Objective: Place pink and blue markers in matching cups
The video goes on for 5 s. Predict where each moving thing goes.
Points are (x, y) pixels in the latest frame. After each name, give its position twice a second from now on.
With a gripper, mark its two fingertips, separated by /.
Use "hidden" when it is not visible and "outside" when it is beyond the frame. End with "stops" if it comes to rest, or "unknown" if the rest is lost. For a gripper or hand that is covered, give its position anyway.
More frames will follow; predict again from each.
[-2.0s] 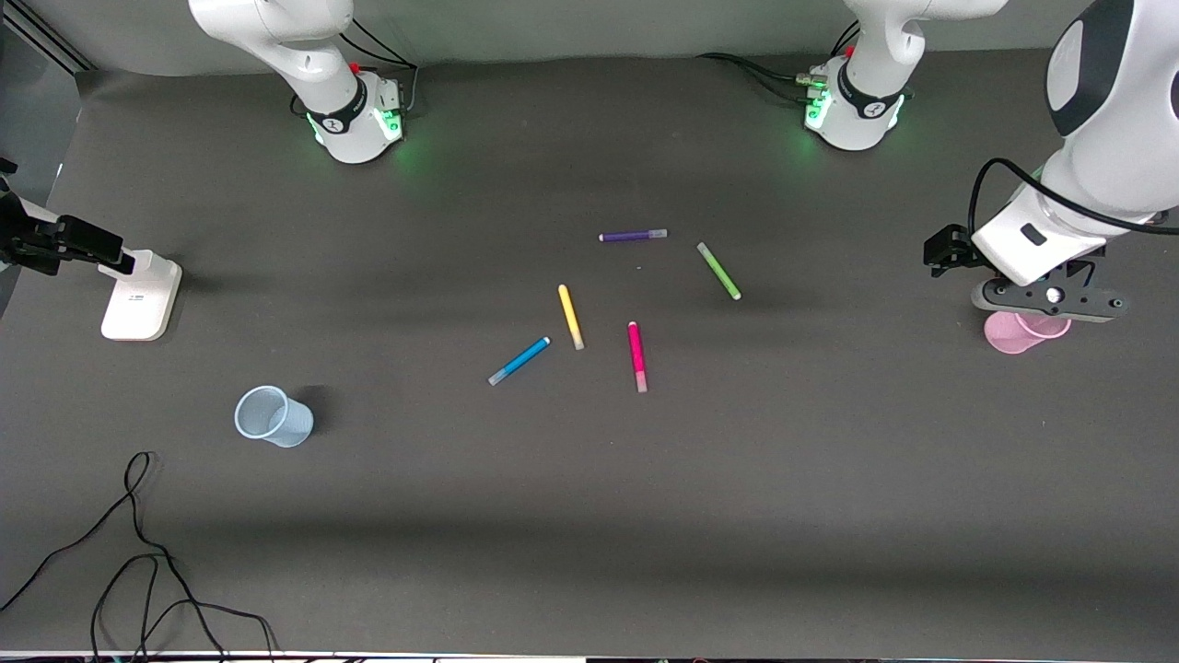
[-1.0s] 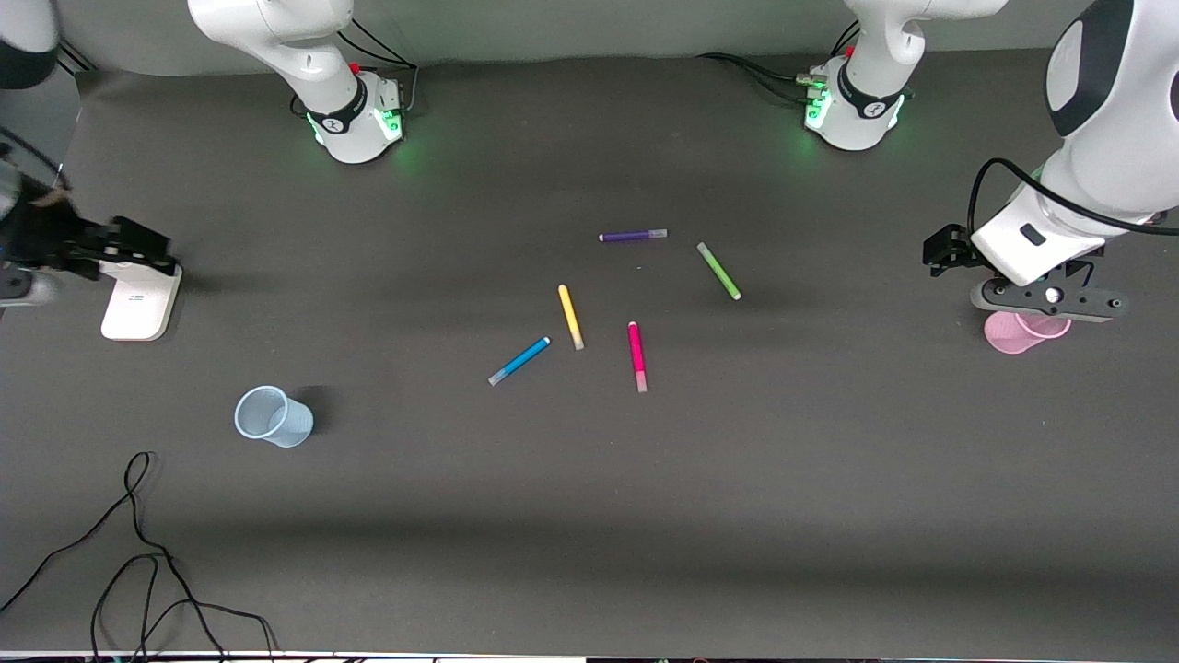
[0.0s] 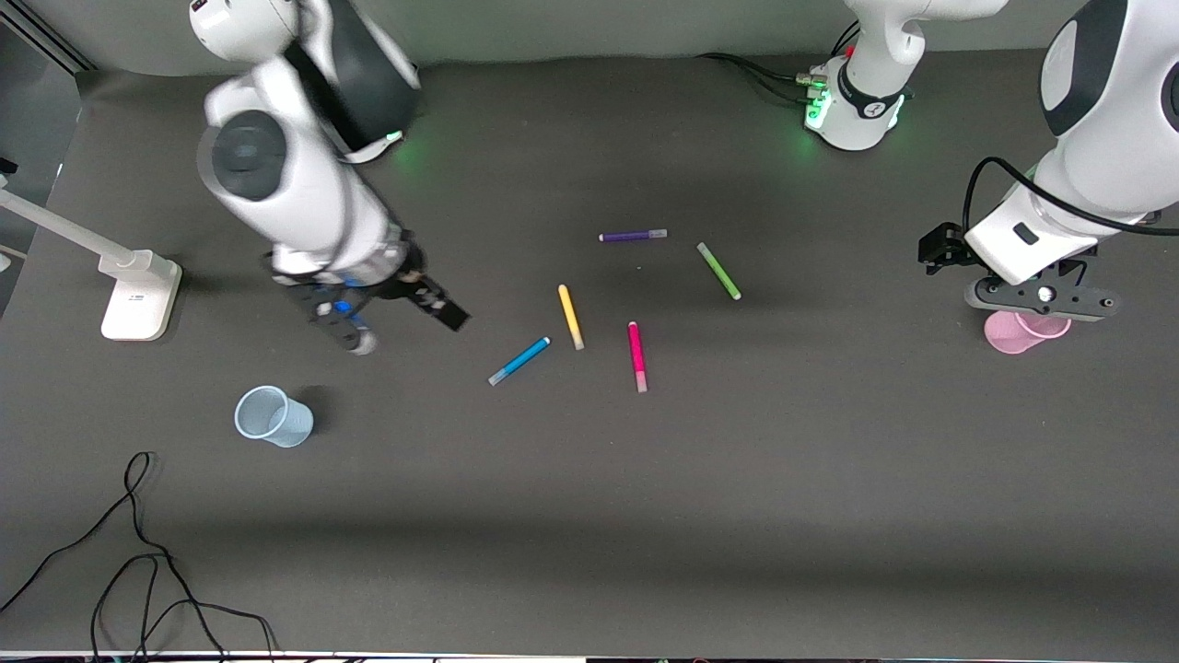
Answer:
robot's left gripper: (932, 268)/(1007, 276) (933, 268)/(1008, 276) (933, 268)/(1008, 276) (933, 268)/(1008, 276) (934, 268)/(1008, 276) (932, 267)/(1006, 275) (898, 273)/(969, 283) (860, 305)/(926, 314) (787, 340)/(847, 343) (692, 347)/(744, 343) (648, 348)/(697, 342)
robot's right gripper: (411, 284)/(456, 321) (502, 268)/(535, 315) (502, 270)/(533, 316) (505, 299)/(532, 341) (515, 323)/(539, 362) (516, 327)/(540, 364) (522, 326)/(546, 362) (530, 325)/(551, 357) (534, 336)/(546, 355) (535, 343)/(541, 352) (519, 343)/(524, 350)

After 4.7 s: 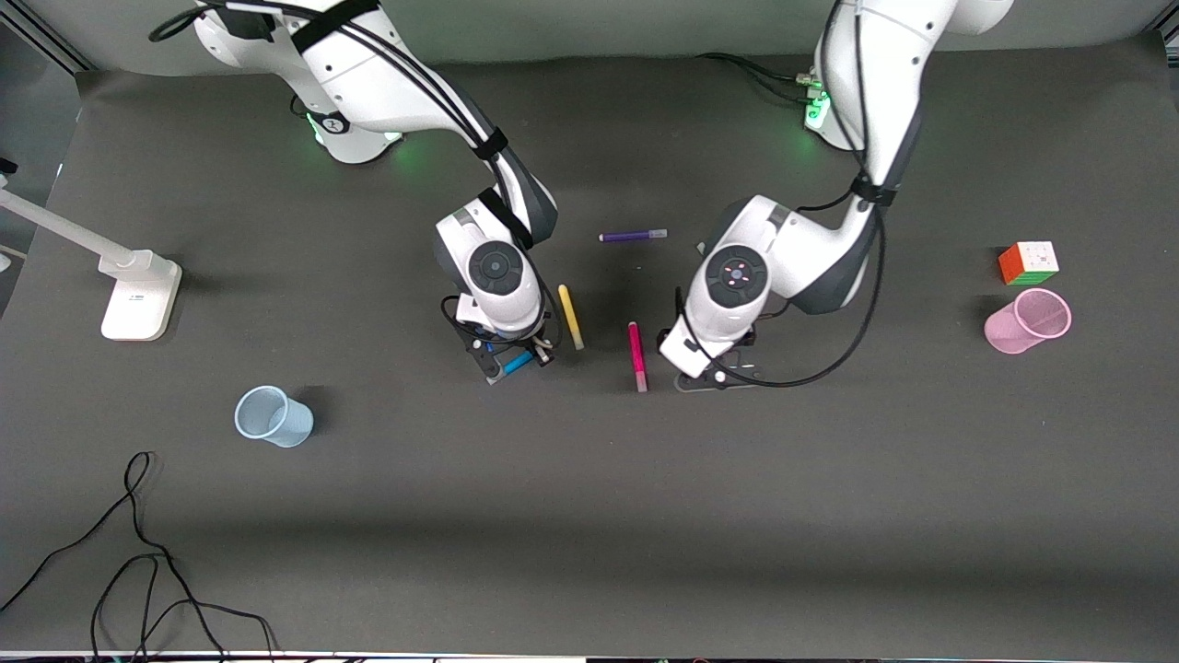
blue marker: (519, 361) (519, 361) (519, 361) (519, 361) (519, 361) (514, 360) (486, 351) (402, 341) (284, 337) (240, 342) (246, 360)
pink marker: (637, 355) (637, 355) (638, 355) (639, 355) (641, 355) (649, 357) (683, 351) hidden (923, 298) (974, 315) (1044, 313)
robot's left gripper: (673, 351)/(724, 346) (636, 347)/(683, 341) (626, 347)/(671, 340) (635, 346)/(658, 342) (637, 346)/(658, 343) (642, 345)/(650, 344) (667, 344)/(677, 343) (753, 297)/(764, 297) (865, 259)/(878, 261) (991, 285)/(1003, 291) (1047, 299)/(1058, 309)
robot's right gripper: (528, 344)/(534, 352) (518, 342)/(523, 349) (525, 344)/(536, 359) (534, 340)/(546, 356) (538, 345)/(543, 352) (535, 343)/(540, 350) (513, 328)/(518, 335) (427, 305)/(435, 312) (288, 300)/(298, 305) (230, 304)/(239, 308) (240, 329)/(247, 332)

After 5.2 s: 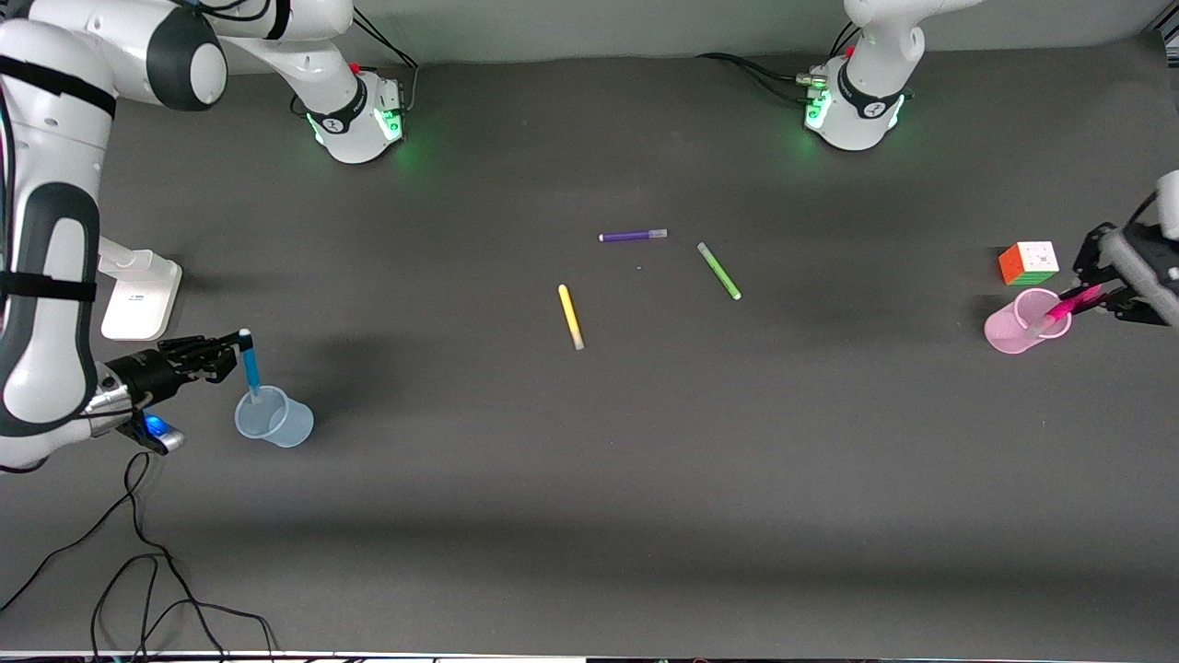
blue marker: (251, 367) (254, 382) (253, 391) (269, 394) (269, 401) stops
pink marker: (1065, 308) (1058, 304) (1040, 313) (1029, 320) stops
robot's left gripper: (1063, 297)/(1072, 308) (1066, 288)/(1072, 298) (1046, 301)/(1051, 311) (1024, 311)/(1028, 320) (1028, 298)/(1049, 337) (1053, 299)/(1081, 350) (1082, 289)/(1117, 346) (1027, 237)/(1087, 278) (944, 235)/(1018, 251) (924, 239)/(1000, 249) (926, 239)/(1002, 249)
robot's right gripper: (243, 336)/(250, 339) (249, 354)/(256, 357) (247, 364)/(253, 367) (252, 366)/(260, 369) (237, 366)/(262, 377) (179, 370)/(228, 379) (137, 350)/(197, 357) (119, 321)/(181, 326) (69, 302)/(132, 309) (80, 300)/(145, 306) (85, 300)/(149, 306)

